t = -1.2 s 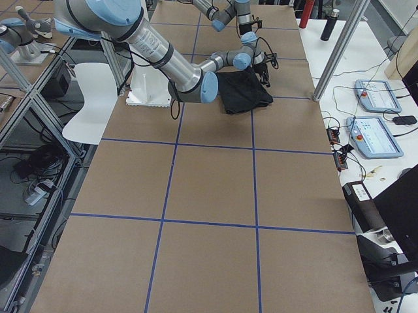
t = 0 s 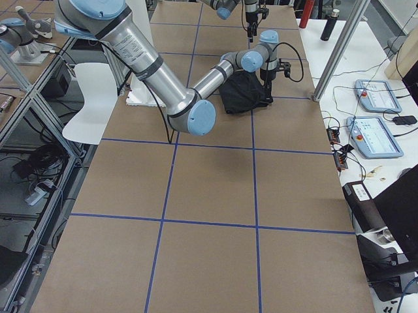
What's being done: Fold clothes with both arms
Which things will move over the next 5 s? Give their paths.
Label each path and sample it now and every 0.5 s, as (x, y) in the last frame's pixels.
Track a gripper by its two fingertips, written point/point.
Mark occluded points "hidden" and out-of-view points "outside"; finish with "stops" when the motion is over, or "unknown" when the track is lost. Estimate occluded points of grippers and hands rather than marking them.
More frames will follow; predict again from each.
robot's left gripper: (255, 38)/(251, 44) (257, 17)/(253, 25) (252, 4)/(249, 11) outside/(246, 3) outside/(243, 3) outside/(241, 2) outside/(241, 2) outside/(238, 2) outside outside outside
robot's right gripper: (267, 91)/(268, 100) (265, 127)/(269, 140) (258, 171)/(264, 189) (239, 205)/(243, 228) (230, 206)/(231, 230) (232, 198)/(233, 222) (233, 196)/(235, 219) stops

